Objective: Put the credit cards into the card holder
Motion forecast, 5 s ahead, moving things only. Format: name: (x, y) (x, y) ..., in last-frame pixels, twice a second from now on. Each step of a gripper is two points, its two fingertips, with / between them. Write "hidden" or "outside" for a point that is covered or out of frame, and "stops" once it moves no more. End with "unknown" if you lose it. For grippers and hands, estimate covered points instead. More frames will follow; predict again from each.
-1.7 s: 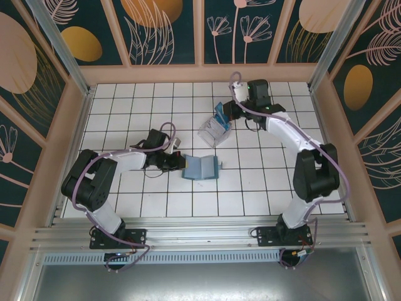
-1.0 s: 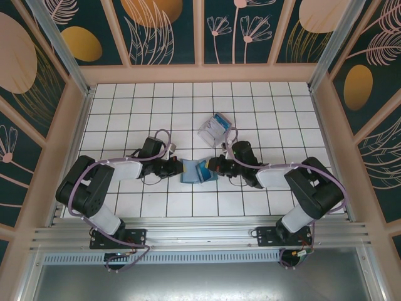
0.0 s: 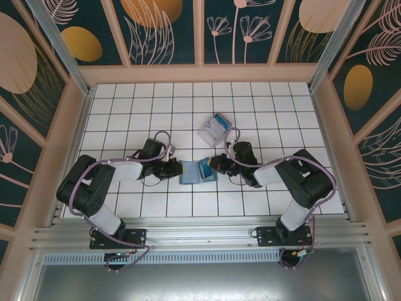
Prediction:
teal card holder wallet: (198, 171) (198, 171) (198, 171) (197, 171) (196, 171) (194, 169) (193, 169) (192, 170) stops
blue credit card: (206, 169) (205, 169) (203, 170) (198, 169) (196, 169) (190, 169) (186, 170) (186, 172) (185, 173) stops
robot's left gripper: (182, 172)/(183, 171) (182, 172)/(183, 172) (182, 172)/(183, 172) (181, 173)/(185, 171) (180, 174)/(182, 173) (179, 174)/(181, 173) (178, 174)/(183, 172) (167, 171)/(174, 169) (171, 160)/(178, 159) (172, 161)/(179, 159) (175, 162)/(180, 161)
robot's right gripper: (209, 162)/(209, 163) (207, 163)/(207, 163) (206, 164)/(206, 165) (201, 163)/(202, 164) (197, 164)/(197, 164) (191, 164)/(191, 164) (188, 165)/(192, 165) (190, 167)/(193, 166) (190, 168)/(192, 168) (186, 166)/(191, 165) (197, 174)/(199, 173)

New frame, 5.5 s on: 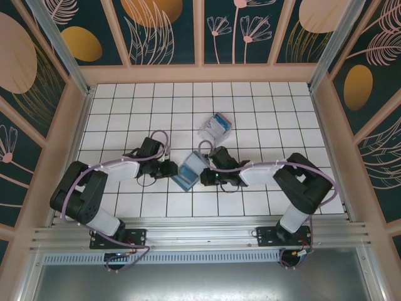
teal card holder wallet: (190, 171) (183, 162) stops
blue credit card: (187, 176) (188, 167) (189, 165) (190, 162) stops
robot's left gripper: (173, 173)/(177, 172) (183, 181)/(188, 180) (188, 177)/(194, 175) (188, 163)/(194, 162) (187, 144)/(194, 143) (192, 124)/(200, 122) (199, 121)/(206, 119) (204, 134)/(210, 133) stops
robot's right gripper: (202, 179)/(203, 179) (189, 155)/(190, 155) (189, 152)/(192, 151) (188, 142)/(191, 141) (198, 124)/(204, 122) (222, 119)/(234, 118) (222, 124)/(234, 123) (223, 121)/(234, 120) (222, 123)/(233, 121) stops

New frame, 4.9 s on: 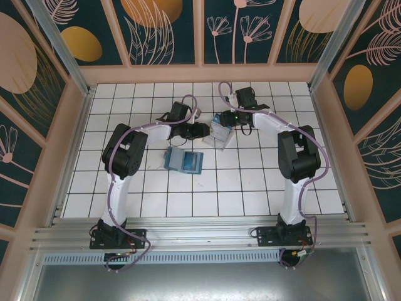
blue credit card: (222, 122) (222, 122) (222, 121) (222, 121) (223, 119) (224, 113) (224, 122) (210, 140) (193, 161) (191, 158) (188, 159)
robot's left gripper: (204, 135)/(210, 133) (204, 135)/(210, 133) (204, 135)/(210, 133) (204, 134)/(210, 132) (204, 134)/(210, 132) (202, 137)/(208, 135) (204, 141)/(211, 139) (182, 131)/(190, 129) (169, 162)/(177, 161) (162, 160)/(169, 159) (161, 164)/(164, 163)
robot's right gripper: (222, 120)/(231, 118) (222, 120)/(231, 118) (223, 118)/(230, 117) (224, 118)/(227, 117) (223, 117)/(224, 116) (225, 109)/(226, 109) (228, 118)/(228, 118) (209, 142)/(209, 142) (195, 159)/(196, 159) (192, 156)/(193, 156) (187, 155)/(188, 155)

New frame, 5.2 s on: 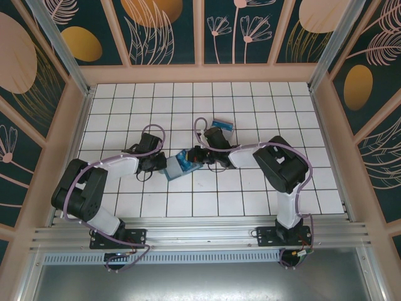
blue credit card: (186, 160) (184, 161) (181, 163) (177, 166) stops
robot's right gripper: (187, 157)/(187, 157) (186, 159)/(186, 160) (181, 161)/(181, 161) (177, 163)/(180, 163) (178, 164)/(184, 163) (180, 163)/(184, 163) (172, 168)/(176, 167) (183, 159)/(188, 158) (194, 168)/(199, 168) (192, 170)/(198, 170) (187, 166)/(192, 167)

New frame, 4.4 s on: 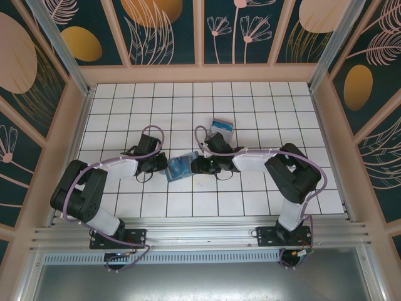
blue credit card: (178, 167) (177, 167) (175, 168) (173, 168) (170, 168) stops
robot's left gripper: (164, 164)/(165, 163) (164, 164)/(165, 163) (164, 164)/(165, 163) (160, 160)/(165, 159) (156, 157)/(161, 155) (155, 149)/(161, 147) (177, 132)/(183, 130) (200, 132)/(206, 131) (204, 135)/(210, 134) (202, 139)/(208, 138) (203, 140)/(208, 139)
robot's right gripper: (192, 170)/(198, 170) (189, 168)/(194, 169) (178, 167)/(183, 167) (174, 169)/(179, 169) (165, 170)/(173, 169) (179, 149)/(188, 148) (229, 119)/(239, 119) (228, 127)/(239, 126) (224, 125)/(234, 124) (221, 127)/(231, 124) (220, 126)/(231, 124)

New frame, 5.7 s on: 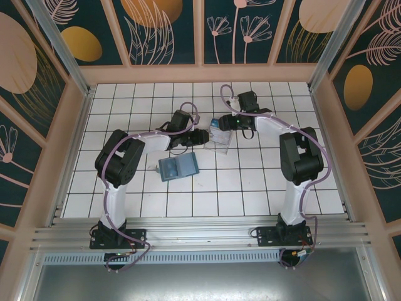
blue credit card: (221, 125) (221, 124) (221, 122) (221, 122) (221, 120) (223, 116) (220, 115) (216, 114) (211, 116) (209, 121) (209, 125)
robot's left gripper: (202, 140)/(208, 138) (202, 140)/(208, 139) (202, 140)/(208, 139) (202, 140)/(207, 139) (201, 140)/(207, 139) (200, 141)/(206, 140) (203, 128)/(209, 126) (206, 118)/(210, 116) (208, 116)/(209, 115) (207, 122)/(207, 122) (208, 124)/(208, 124)
robot's right gripper: (221, 124)/(232, 122) (222, 123)/(231, 122) (224, 122)/(231, 120) (225, 120)/(228, 120) (226, 119)/(226, 119) (227, 115)/(228, 115) (227, 117)/(227, 117) (222, 115)/(223, 116) (217, 117)/(217, 117) (220, 113)/(223, 114) (214, 121)/(217, 122)

